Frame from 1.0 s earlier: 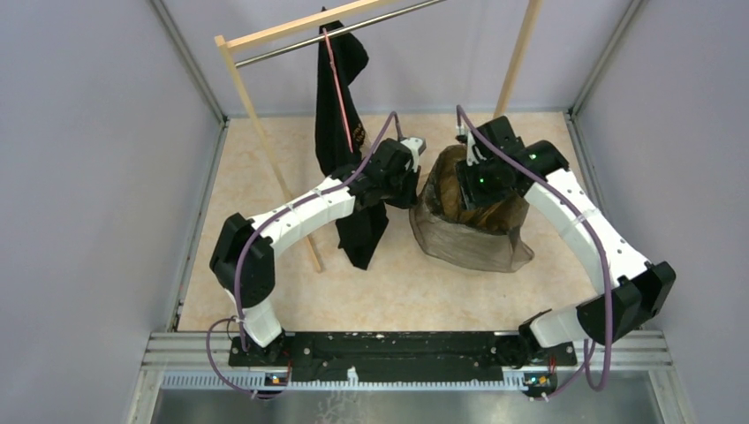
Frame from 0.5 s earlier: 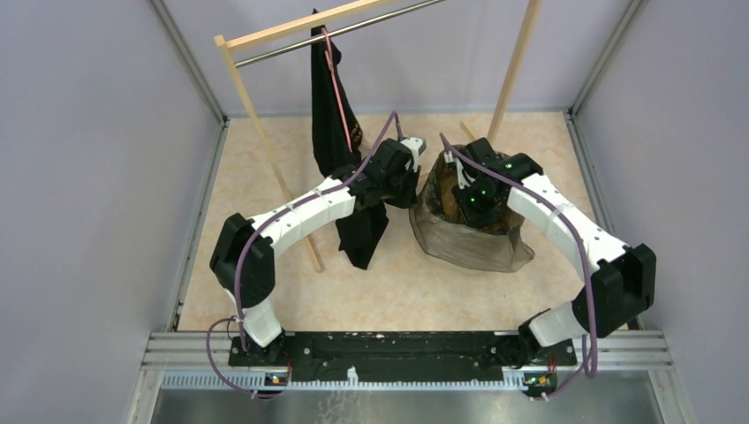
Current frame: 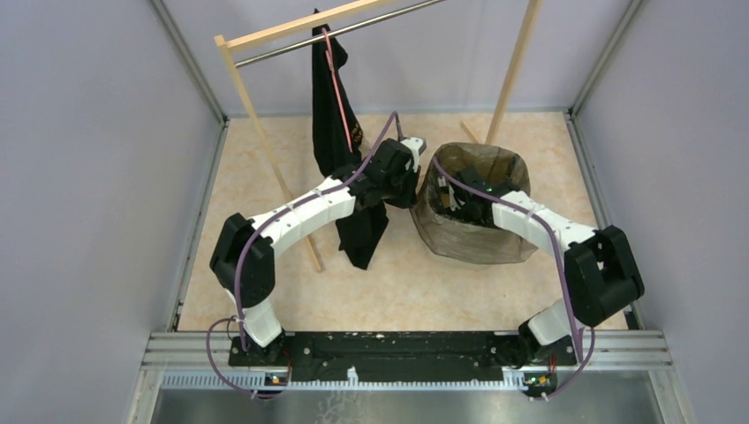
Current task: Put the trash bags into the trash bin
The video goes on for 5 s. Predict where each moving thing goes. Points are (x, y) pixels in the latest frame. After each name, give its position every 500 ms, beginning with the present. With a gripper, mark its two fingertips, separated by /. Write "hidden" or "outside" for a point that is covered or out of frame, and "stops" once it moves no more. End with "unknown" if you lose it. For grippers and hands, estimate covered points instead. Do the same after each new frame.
translucent grey-brown trash bag: (474, 205) (474, 205) (474, 206) (477, 207) (508, 219) (544, 226) (557, 227) (546, 218) (546, 196) (547, 191) (549, 189)
cream trash bin: (473, 206) (473, 206) (474, 206) (477, 207) (507, 220) (541, 227) (554, 230) (545, 220) (544, 201) (545, 196) (546, 193)
black shirt on pink hanger: (348, 145) (348, 145) (348, 159) (350, 167) stops
robot's left gripper: (415, 200)/(415, 200) (413, 200)/(417, 201) (397, 190)/(414, 195) (399, 161)/(428, 178) (389, 142)/(413, 170) (345, 134)/(374, 167) (344, 135)/(375, 165) (324, 136)/(357, 166) (328, 136)/(361, 165) (314, 132)/(350, 157) (292, 121)/(334, 140)
robot's right gripper: (455, 250)/(463, 247) (450, 247)/(468, 242) (456, 220)/(481, 215) (463, 218)/(495, 216) (507, 221)/(544, 226) (545, 218)/(582, 230) (533, 204)/(570, 217) (537, 190)/(570, 206) (546, 162)/(579, 179) (555, 161)/(589, 180) (559, 114)/(601, 128)

